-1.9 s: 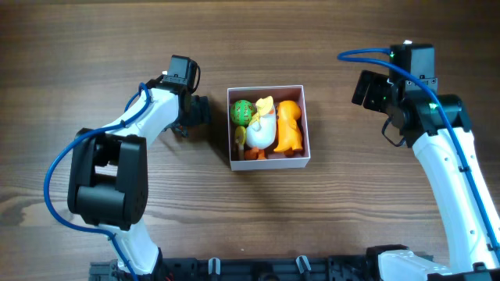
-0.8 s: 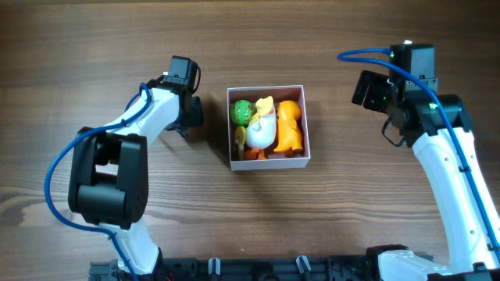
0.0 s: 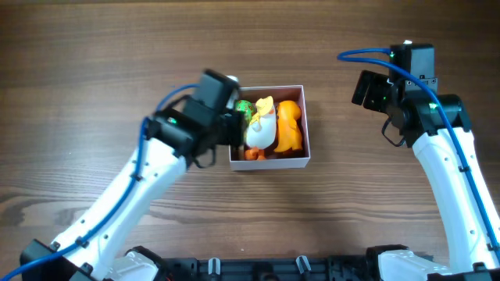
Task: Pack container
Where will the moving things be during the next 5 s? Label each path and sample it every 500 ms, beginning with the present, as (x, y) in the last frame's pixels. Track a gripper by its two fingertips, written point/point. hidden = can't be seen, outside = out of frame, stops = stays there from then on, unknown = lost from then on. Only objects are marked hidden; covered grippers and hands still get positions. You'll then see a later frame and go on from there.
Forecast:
robot's left gripper: (229, 124)/(247, 126) (267, 133)/(284, 137) (276, 135)/(293, 140) (280, 139)/(298, 145) (273, 135)/(300, 144) (171, 95)/(211, 87) (155, 95)/(194, 83) stops
robot's right gripper: (365, 85)/(408, 95) (365, 85)/(408, 95) (365, 85)/(408, 95) (365, 85)/(408, 95) (365, 85)/(408, 95) (365, 85)/(408, 95) (365, 85)/(408, 95) (372, 80)/(417, 92) (459, 158)/outside (406, 149)/(450, 157) (363, 138)/(406, 136)

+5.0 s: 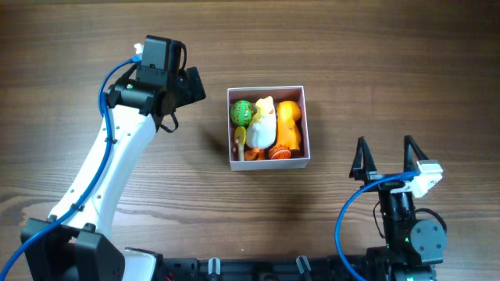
robot's left gripper: (154, 95)/(193, 84) (154, 95)/(193, 84) (154, 95)/(193, 84) (147, 88)/(188, 75) (43, 156)/(93, 144) (82, 169)/(121, 154) (114, 153)/(149, 142) (122, 158)/(158, 147) (117, 155)/(160, 151) stops
robot's right gripper: (363, 138)/(406, 136) (352, 144)/(392, 142) stops

